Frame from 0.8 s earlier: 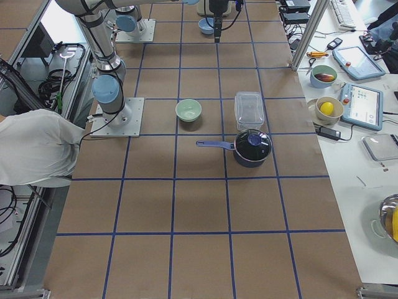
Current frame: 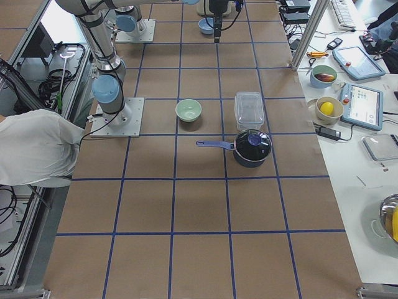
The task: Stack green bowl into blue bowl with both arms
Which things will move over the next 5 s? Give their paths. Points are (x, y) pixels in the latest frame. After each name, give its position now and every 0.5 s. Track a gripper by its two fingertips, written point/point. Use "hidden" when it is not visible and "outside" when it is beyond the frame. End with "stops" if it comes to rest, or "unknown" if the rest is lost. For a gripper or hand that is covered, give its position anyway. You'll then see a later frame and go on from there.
green bowl: (188, 110) (188, 110) (188, 110) (188, 110) (188, 110) (188, 110) (188, 110) (188, 110) (188, 110) (193, 106) (204, 96)
blue bowl: (208, 26) (208, 26) (208, 26) (209, 26) hidden hidden hidden hidden (216, 60) stops
left gripper: (217, 43)/(217, 41) (217, 43)/(217, 41) (216, 45)/(216, 43) (215, 48)/(215, 46) (212, 66)/(213, 63) (208, 90)/(211, 88) (203, 107)/(206, 104) (196, 114)/(199, 111) (189, 121)/(191, 117) (194, 116)/(195, 114) (205, 106)/(206, 104)
right gripper: outside outside (207, 29)/(207, 26) (207, 32)/(207, 30) (210, 36)/(210, 34) (214, 41)/(214, 39) (217, 45)/(217, 43) (221, 48)/(221, 45) (224, 51)/(224, 47) (225, 36)/(225, 33) outside

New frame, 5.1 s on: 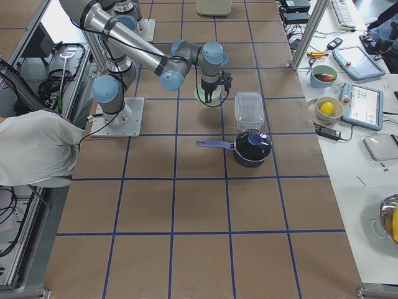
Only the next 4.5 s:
green bowl: (208, 93) (216, 68) (219, 53) (216, 53) (216, 56) stops
left gripper: (208, 103)/(209, 101) (217, 76)/(217, 74) (220, 60)/(220, 58) (217, 60)/(217, 58) (218, 55)/(219, 52) (222, 46)/(224, 42) (219, 45)/(220, 41) (212, 48)/(213, 44) (208, 50)/(209, 47) (213, 49)/(213, 47)

